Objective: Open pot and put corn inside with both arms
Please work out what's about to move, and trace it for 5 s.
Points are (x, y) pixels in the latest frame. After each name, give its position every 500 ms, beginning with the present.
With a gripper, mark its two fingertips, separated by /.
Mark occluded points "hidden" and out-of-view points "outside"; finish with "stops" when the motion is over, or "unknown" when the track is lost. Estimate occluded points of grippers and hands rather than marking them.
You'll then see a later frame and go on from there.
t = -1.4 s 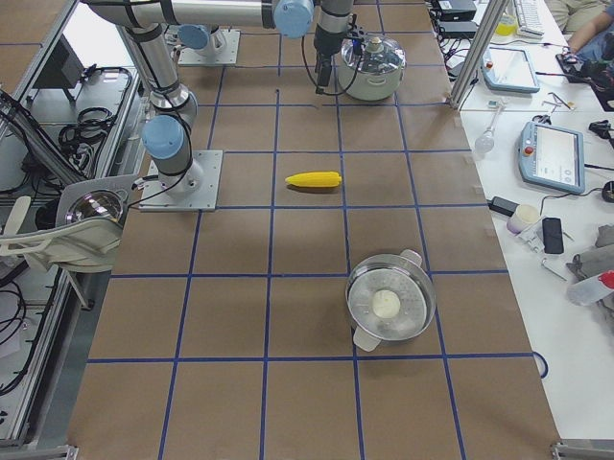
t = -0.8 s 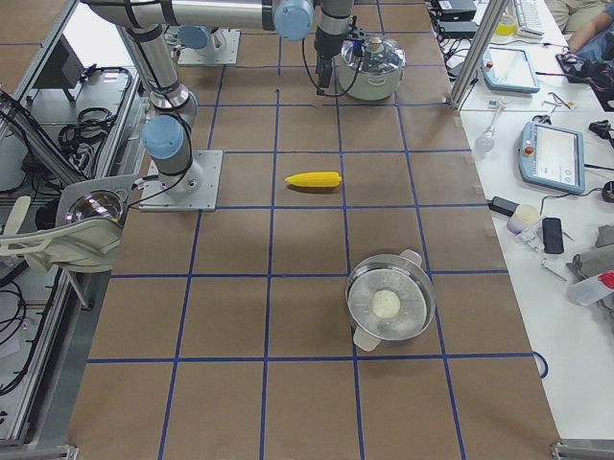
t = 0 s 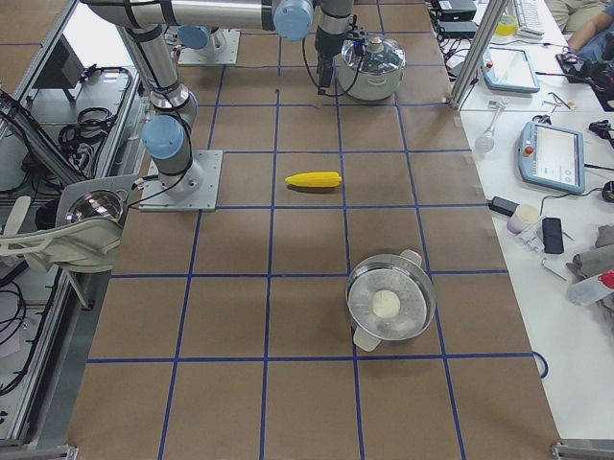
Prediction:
robot's left gripper: outside outside outside outside outside outside outside outside (372, 18)/(377, 29) (376, 34)/(380, 47) (375, 37)/(379, 50)
robot's right gripper: (320, 75)/(320, 94) (320, 74)/(321, 94) (321, 73)/(321, 93) (320, 73)/(321, 92) (320, 74)/(320, 93) (318, 74)/(319, 93) (316, 80)/(316, 98) (323, 93)/(322, 111) (324, 130)/(320, 149) (319, 150)/(316, 169) (318, 162)/(315, 181)

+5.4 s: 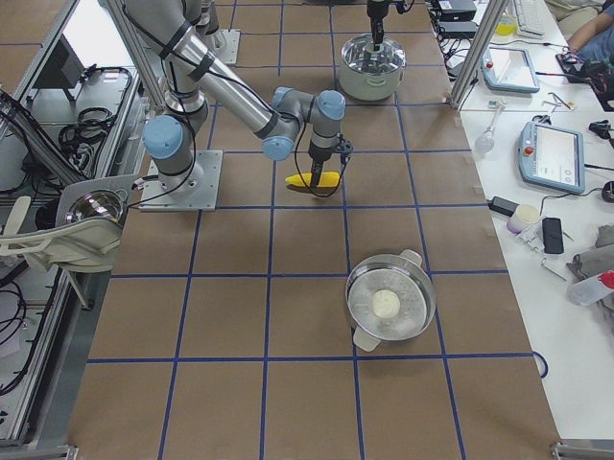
yellow corn cob: (314, 179) (326, 165) (339, 150) (351, 136) (363, 86) (369, 58) (372, 48) (375, 42) (379, 43) (381, 52) (376, 63)
glass pot lid: (373, 53) (369, 37) (365, 21) (361, 5) hidden hidden (335, 24) (333, 28) (331, 31) stops
robot's left gripper: (375, 41)/(377, 49) (375, 33)/(377, 40) (374, 5)/(376, 12) outside outside/(352, 1) (343, 6)/(343, 12) (338, 14)/(339, 19) (337, 16)/(338, 22) (336, 17)/(337, 24) (337, 16)/(338, 24) (341, 9)/(342, 19)
robot's right gripper: (315, 169)/(312, 187) (313, 178)/(311, 189) (327, 176)/(326, 183) (349, 141)/(347, 148) (364, 79)/(362, 85) (366, 57)/(364, 62) (370, 52)/(368, 57) (372, 45)/(371, 51) (381, 45)/(380, 50) (382, 52)/(381, 58) (382, 42)/(381, 56)

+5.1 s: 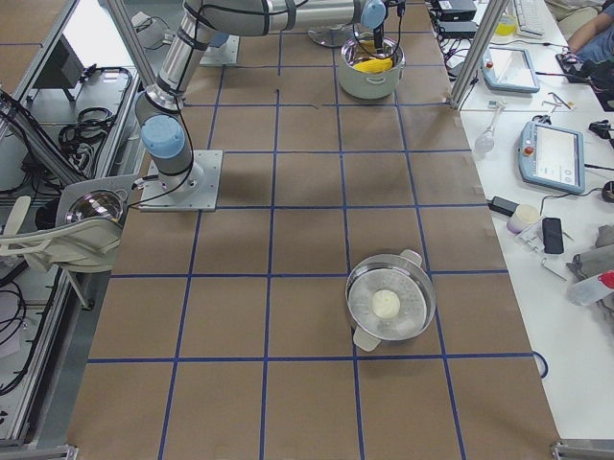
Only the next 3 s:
robot's left gripper: (342, 6)/(343, 16) outside/(350, 1) outside outside outside stops
robot's right gripper: (381, 39)/(380, 55) (376, 33)/(375, 49) (377, 42)/(377, 58) (375, 51)/(374, 68) (353, 71)/(352, 90) (336, 69)/(337, 89) (327, 64)/(327, 84)

